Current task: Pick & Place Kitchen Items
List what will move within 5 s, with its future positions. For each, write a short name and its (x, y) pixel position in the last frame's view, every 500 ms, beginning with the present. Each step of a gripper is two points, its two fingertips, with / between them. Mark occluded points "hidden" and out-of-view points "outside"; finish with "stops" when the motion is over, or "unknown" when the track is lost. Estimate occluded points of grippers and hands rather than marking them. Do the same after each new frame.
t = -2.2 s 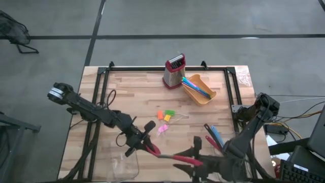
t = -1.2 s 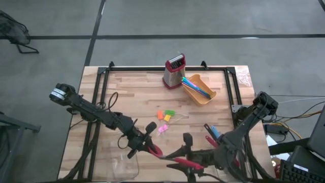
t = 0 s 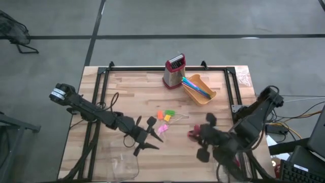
red serving spoon: (198, 138) (208, 142) (219, 145) (226, 147) stops
robot's left gripper: (163, 141)/(160, 148) (163, 141)/(159, 148) (163, 142)/(159, 148) (163, 142)/(159, 148) (163, 141)/(159, 148) (163, 137)/(161, 144) (162, 129)/(161, 135) (161, 129)/(161, 135) (159, 129)/(158, 135) (159, 124)/(159, 130) (160, 122)/(161, 127)
robot's right gripper: (189, 134)/(189, 133) (212, 143)/(213, 142) (223, 147)/(224, 146) (223, 147)/(226, 145) (223, 148)/(228, 144) (208, 147)/(211, 141) (192, 134)/(194, 129) (172, 135)/(172, 135) (175, 142)/(175, 142) (185, 127)/(185, 127) (186, 126)/(186, 126)

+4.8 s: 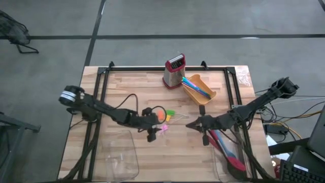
yellow silicone brush: (164, 124) (164, 124) (164, 124) (164, 124) (165, 125) (166, 125) (168, 126) (168, 130) (166, 130) (155, 132) (129, 149)
pink silicone brush: (169, 125) (169, 125) (169, 125) (169, 126) (168, 128) (168, 130) (168, 132) stops
robot's left gripper: (160, 123)/(161, 129) (160, 123)/(162, 129) (159, 127)/(161, 132) (159, 129)/(160, 134) (160, 128)/(161, 133) (160, 130)/(160, 131) (161, 129)/(161, 129) (161, 132)/(161, 132) (159, 130)/(159, 130) (149, 130)/(149, 131) (117, 146)/(116, 147)
robot's right gripper: (186, 126)/(186, 126) (186, 127)/(186, 126) (186, 126)/(186, 126) (186, 126)/(186, 126) (186, 126)/(186, 126) (186, 126)/(186, 126) (186, 127)/(186, 126) (183, 130)/(183, 130) (177, 133)/(177, 127) stops

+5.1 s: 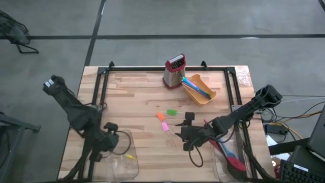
robot's left gripper: (112, 149)/(112, 150) (110, 152)/(110, 153) (112, 150)/(112, 155) (135, 138)/(135, 144) (156, 139)/(156, 146) (159, 134)/(160, 140) stops

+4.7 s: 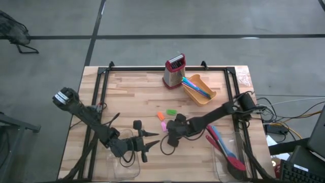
robot's right gripper: (168, 134)/(171, 127) (171, 131)/(173, 127) (172, 128)/(173, 127) (174, 122)/(174, 122) (162, 124)/(164, 120) (158, 119)/(161, 112) (158, 121)/(161, 112) (160, 117)/(162, 112) (160, 118)/(160, 117) (164, 126)/(164, 125) (166, 134)/(166, 134)

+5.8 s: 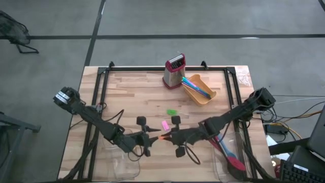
orange silicone brush: (169, 137) (168, 136) (167, 136) (151, 137) (127, 141) (115, 144) (111, 147) (112, 149) (116, 148) (120, 146) (120, 146)
robot's left gripper: (161, 130)/(162, 135) (162, 135)/(162, 137) (162, 137)/(162, 137) (150, 136)/(150, 136) (124, 144)/(124, 144) (116, 149)/(116, 149) (110, 154)/(110, 154) (112, 153)/(112, 154) (116, 151)/(116, 153) (125, 140)/(124, 146) (141, 144)/(139, 151)
robot's right gripper: (162, 137)/(162, 136) (162, 137)/(162, 136) (162, 137)/(162, 135) (165, 141)/(164, 133) (168, 150)/(166, 140) (168, 150)/(166, 140) (168, 149)/(166, 140) (169, 148)/(167, 140) (169, 147)/(167, 140) (169, 145)/(168, 138) (168, 141)/(167, 135)

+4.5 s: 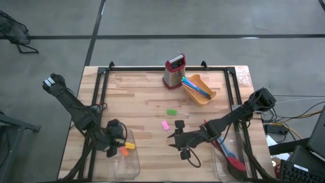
green silicone brush: (177, 113) (177, 113) (177, 113) (177, 113) (177, 113) (177, 114) (178, 116) hidden hidden (171, 126) (170, 126)
robot's left gripper: (125, 140)/(124, 146) (141, 144)/(139, 151) (154, 142)/(151, 148) (153, 143)/(150, 149) (153, 144)/(150, 150) (153, 144)/(150, 150) (153, 144)/(150, 150) (157, 131)/(156, 137) (157, 123)/(158, 129) (158, 120)/(159, 126) (162, 120)/(162, 125)
robot's right gripper: (169, 145)/(168, 138) (168, 141)/(167, 135) (168, 125)/(169, 118) (169, 113)/(171, 104) (171, 114)/(172, 107) (172, 116)/(172, 112) (171, 117)/(171, 116) (167, 123)/(167, 122) (165, 124)/(165, 124) stops

